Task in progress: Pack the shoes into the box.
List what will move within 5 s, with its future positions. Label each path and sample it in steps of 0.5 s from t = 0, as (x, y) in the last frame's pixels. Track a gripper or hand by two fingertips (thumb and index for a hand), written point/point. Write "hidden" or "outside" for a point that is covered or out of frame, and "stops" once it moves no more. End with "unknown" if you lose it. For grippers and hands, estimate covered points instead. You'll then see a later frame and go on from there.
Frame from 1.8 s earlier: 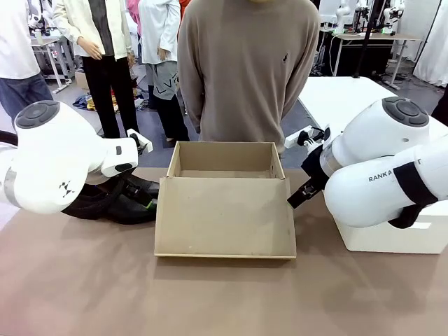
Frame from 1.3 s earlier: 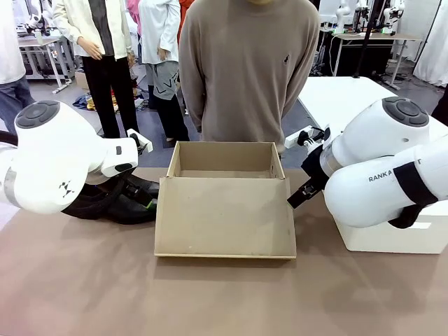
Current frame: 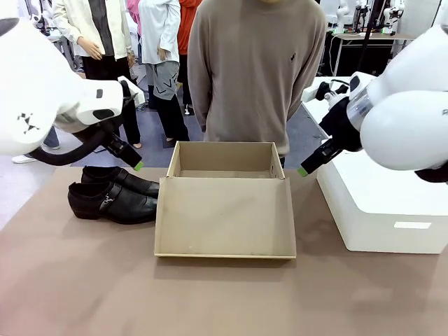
white tissue paper: (385, 188) (385, 188) (385, 188) (385, 188) (385, 188) (385, 188) (385, 188) (392, 156) (329, 117) (274, 91) (253, 120)
hand on the left: outside outside outside outside outside outside outside outside outside (246, 109)/(264, 144) (225, 114)/(238, 143)
hand on the right: outside outside outside outside (295, 164)/(302, 170) (349, 161)/(366, 165) (382, 170)/(389, 167) (400, 102)/(407, 105) (325, 65)/(324, 62) (263, 38)/(256, 34) (257, 53)/(248, 62)
robot's left gripper: (140, 168)/(117, 151) (136, 149)/(119, 129) (126, 131)/(114, 112) (126, 127)/(114, 112) (125, 128)/(113, 112) (107, 132)/(105, 111) (91, 133)/(100, 112) (93, 143)/(103, 124) (93, 140)/(103, 120) (93, 140)/(102, 122) (96, 149)/(105, 135)
robot's right gripper: (324, 155)/(301, 171) (325, 137)/(306, 155) (333, 116)/(320, 135) stops

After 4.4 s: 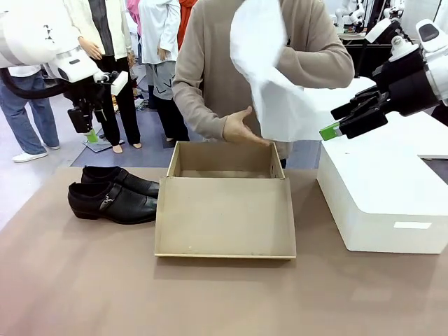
white tissue paper: (279, 85) (257, 114) (235, 143) (214, 172) (217, 186) (220, 199) (228, 203) (232, 203) (230, 198) (228, 191) (231, 190)
hand on the left: (251, 108)/(269, 144) (229, 113)/(243, 143) (208, 117)/(217, 142) (186, 121)/(191, 141) (223, 147)/(221, 168) (261, 173)/(250, 194) (228, 170)/(207, 180) (198, 172)/(183, 173) (213, 172)/(202, 176) (239, 171)/(230, 181) (229, 189)/(217, 201)
hand on the right: (265, 35)/(258, 28) (258, 50)/(250, 57) (252, 64)/(242, 85) (246, 79)/(234, 114) (245, 105)/(236, 127) (244, 131)/(238, 139) (253, 136)/(257, 141) (260, 138)/(266, 142) (255, 134)/(262, 140) (248, 130)/(255, 136) (254, 127)/(261, 135)
robot's left gripper: (93, 140)/(103, 122) (95, 147)/(104, 132) (97, 153)/(107, 140) (99, 153)/(108, 140) (99, 156)/(107, 143) (102, 164)/(109, 153) (103, 168)/(110, 156) (103, 171)/(111, 160) (105, 175)/(112, 164) (105, 179)/(113, 169) (106, 181)/(113, 173)

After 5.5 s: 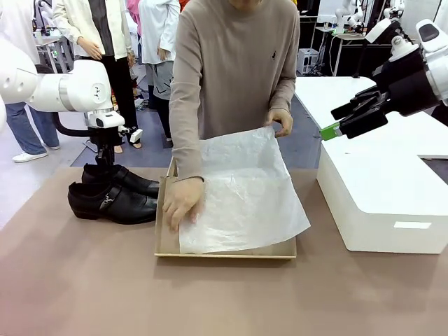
black leather shoe: (121, 182) (121, 181) (120, 178) (115, 171) (110, 162) (104, 158) (103, 158) (103, 158) (101, 155) (94, 145) (92, 138)
white tissue paper: (239, 194) (228, 197) (229, 200) (230, 201) (226, 199) (222, 197) (223, 198) (226, 199) stops
hand on the left: (194, 220)/(175, 231) (182, 218)/(171, 228) (243, 196)/(237, 219) (246, 179)/(238, 208) (229, 152)/(223, 170) (204, 146)/(204, 157) (198, 146)/(200, 156) (198, 146)/(199, 156) (206, 136)/(203, 146) (214, 128)/(206, 134) (204, 139)/(198, 145)
hand on the right: (267, 125)/(275, 136) (272, 145)/(278, 144) (230, 145)/(235, 154) (237, 168)/(242, 176) (250, 174)/(258, 179) (256, 155)/(259, 162) (252, 153)/(255, 160) (246, 155)/(250, 162) (243, 147)/(248, 153) (277, 143)/(283, 150) (292, 159)/(296, 163)
robot's left gripper: (108, 180)/(111, 177) (109, 179)/(110, 179) (108, 174)/(108, 174) (103, 166)/(103, 165) (97, 157)/(97, 157) (89, 152)/(89, 151) (90, 154)/(90, 153) (90, 154)/(90, 154) (87, 150)/(87, 149) (79, 140)/(79, 139) (74, 131)/(75, 130)

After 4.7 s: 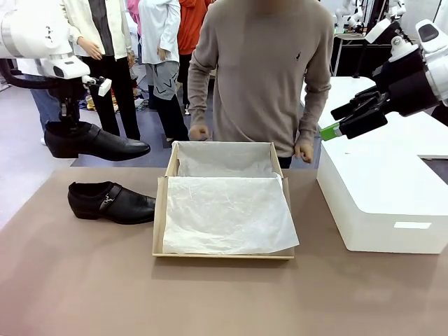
black leather shoe: (92, 142) (93, 136) (98, 136) (99, 136) (124, 133) (155, 129) (180, 135) (184, 138) (191, 139) (207, 143) (217, 148)
hand on the right: (297, 156)/(305, 161) (289, 160)/(291, 165) outside outside outside outside outside outside outside outside outside
robot's left gripper: (76, 137)/(77, 137) (75, 129)/(75, 129) (84, 130)/(84, 130) (82, 131)/(82, 131) (101, 128)/(101, 128) (137, 124)/(137, 124) (166, 132)/(166, 131) (166, 134)/(166, 133) (171, 135)/(171, 134) (190, 138)/(190, 138) (201, 143)/(201, 142)

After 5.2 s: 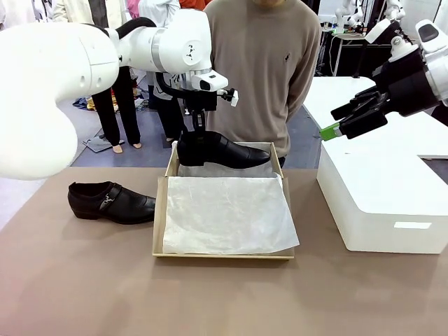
black leather shoe: (219, 151) (218, 156) (217, 161) (216, 166) (214, 175) stops
hand on the right: outside outside outside outside outside outside outside outside outside (280, 162)/(288, 167) (265, 165)/(271, 171)
robot's left gripper: (202, 145)/(202, 144) (202, 150)/(202, 149) (200, 155)/(200, 154) (200, 158)/(200, 157) (201, 156)/(200, 151) (194, 144)/(193, 134) (196, 145)/(195, 134) (196, 145)/(195, 134) (192, 141)/(191, 130) (152, 131)/(157, 119) (116, 140)/(125, 125)

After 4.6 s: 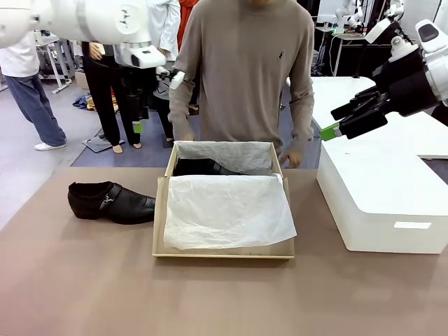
black leather shoe: (214, 175) (214, 172) (214, 170) (219, 163) (222, 162) (224, 166) stops
hand on the left: (194, 141)/(188, 148) (194, 148)/(192, 155) (195, 154)/(196, 162) (201, 145)/(203, 156) (202, 150)/(203, 162) (186, 138)/(177, 154) (183, 124)/(172, 136) (183, 128)/(177, 134) (198, 144)/(192, 154) (218, 159)/(206, 174) (217, 132)/(208, 145)
hand on the right: (280, 162)/(288, 167) (262, 165)/(267, 172) (243, 169)/(246, 177) (241, 161)/(239, 172) (243, 157)/(239, 168) (238, 155)/(239, 170) (247, 143)/(247, 153) (256, 136)/(257, 139) (247, 145)/(250, 156) (233, 157)/(237, 174) (251, 138)/(254, 153)
robot's left gripper: (141, 131)/(148, 119) (112, 144)/(121, 128) (109, 152)/(118, 136) (109, 151)/(118, 135) (102, 154)/(111, 137) (94, 168)/(103, 150) (92, 172)/(102, 157) (93, 171)/(103, 156) (92, 177)/(102, 163) (93, 186)/(102, 174) (95, 185)/(103, 173)

